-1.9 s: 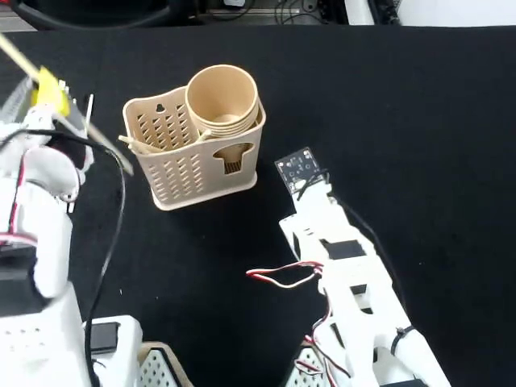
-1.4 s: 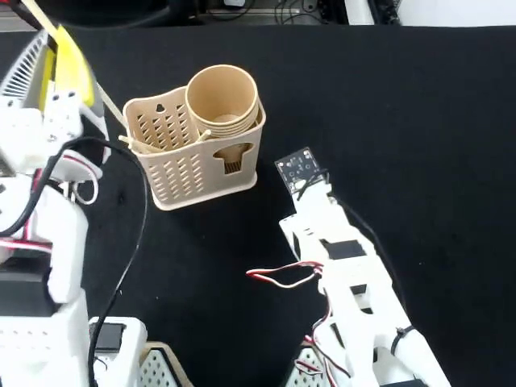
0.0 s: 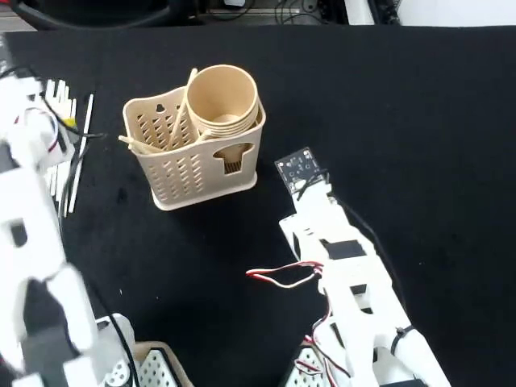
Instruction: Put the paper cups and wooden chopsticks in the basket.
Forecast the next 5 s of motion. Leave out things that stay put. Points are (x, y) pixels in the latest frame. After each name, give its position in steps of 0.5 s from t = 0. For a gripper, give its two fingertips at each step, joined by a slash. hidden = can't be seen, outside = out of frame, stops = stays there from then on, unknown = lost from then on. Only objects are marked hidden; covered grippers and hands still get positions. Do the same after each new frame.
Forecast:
wooden chopstick: (81, 153) (79, 153) (69, 152) (51, 136) (17, 93) (45, 73) (118, 76) (127, 87) (100, 66) (109, 76) (112, 93)
left gripper: (50, 123)/(71, 121) (62, 153)/(83, 153) (63, 158)/(73, 158) (45, 141)/(53, 141) (13, 98)/(22, 97) (44, 85)/(55, 82) (115, 84)/(126, 84) (126, 102)/(135, 102) (97, 67)/(108, 65) (108, 83)/(119, 80) (100, 96)/(113, 93)

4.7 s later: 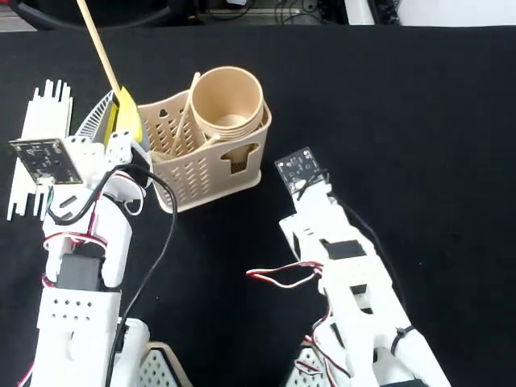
wooden chopstick: (112, 81) (112, 102) (111, 123) (109, 140) (104, 141) (98, 141) (94, 133) (76, 114) (52, 87) (64, 58) (122, 80)
left gripper: (113, 90)/(123, 86) (92, 100)/(107, 97) (71, 110)/(90, 108) (57, 120)/(78, 118) (70, 130)/(86, 129) (83, 141)/(94, 140) (88, 140)/(97, 140) (71, 122)/(80, 122) (48, 93)/(59, 92) (62, 65)/(74, 62) (123, 93)/(133, 92)

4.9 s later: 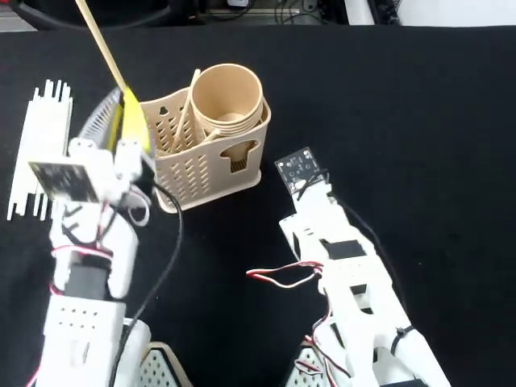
wooden chopstick: (118, 77) (139, 89) (141, 102) (150, 127) (157, 136) stops
wooden chopstick: (64, 157) (64, 157) (64, 157) (64, 157) (64, 157) (64, 157) (64, 157) (60, 156) (57, 138) (42, 114) (19, 85)
wooden chopstick: (60, 145) (60, 145) (60, 145) (60, 145) (60, 145) (60, 145) (60, 145) (57, 145) (54, 131) (38, 108) (14, 81)
left gripper: (118, 87)/(127, 86) (144, 115)/(153, 114) (145, 118)/(158, 117) (135, 117)/(157, 115) (93, 126)/(116, 124) (41, 150)/(62, 150) (47, 152)/(64, 150) (53, 147)/(64, 147) (52, 132)/(63, 132) (38, 110)/(49, 108) (14, 82)/(26, 77)

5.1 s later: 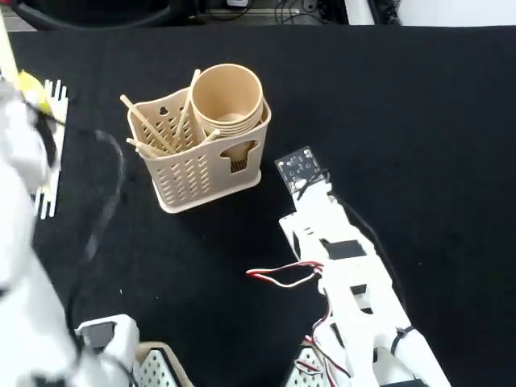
wooden chopstick: (14, 79) (85, 82) (103, 68) (119, 57) (123, 58) (127, 60) (137, 85) (154, 133) stops
wooden chopstick: (9, 75) (79, 80) (98, 66) (114, 56) (118, 58) (122, 59) (134, 86) (153, 137) stops
left gripper: (10, 77)/(22, 71) (85, 95)/(102, 91) (99, 72)/(115, 68) (110, 53)/(126, 50) (114, 54)/(130, 51) (118, 55)/(133, 53) (120, 59)/(136, 56) (95, 78)/(112, 73) (2, 125)/(4, 120) (13, 137)/(23, 134) (24, 149)/(42, 147)

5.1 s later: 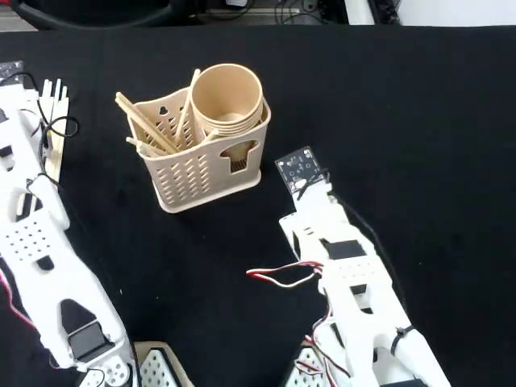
wooden chopstick: (39, 137) (33, 138) (26, 119) (41, 93) (62, 66) (85, 46) (115, 49) (149, 68) (102, 88) (50, 101) (40, 105)
wooden chopstick: (40, 155) (34, 153) (28, 134) (45, 112) (68, 90) (93, 72) (123, 71) (170, 138) (213, 234) (222, 254) (222, 254)
left gripper: (26, 152)/(46, 150) (27, 148)/(39, 147) (22, 127)/(32, 127) (37, 100)/(48, 98) (58, 71)/(70, 68) (80, 50)/(94, 46) (112, 59)/(128, 56) (140, 77)/(161, 74) (130, 77)/(153, 71) (39, 87)/(64, 75) (10, 119)/(30, 107)

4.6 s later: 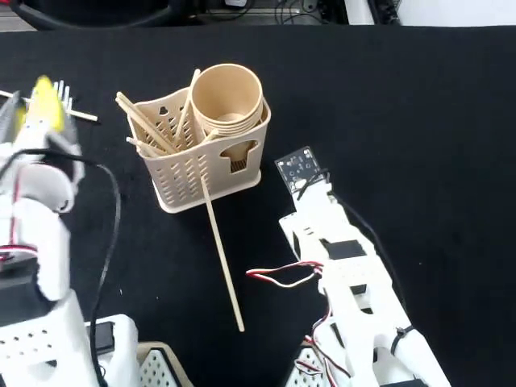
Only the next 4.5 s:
left gripper: (18, 90)/(43, 77) (8, 127)/(27, 114) (17, 131)/(29, 118) (30, 126)/(40, 111) (38, 128)/(47, 111) (43, 130)/(53, 113) (45, 132)/(58, 117) (46, 135)/(62, 122) (47, 147)/(67, 141) (48, 155)/(65, 152)

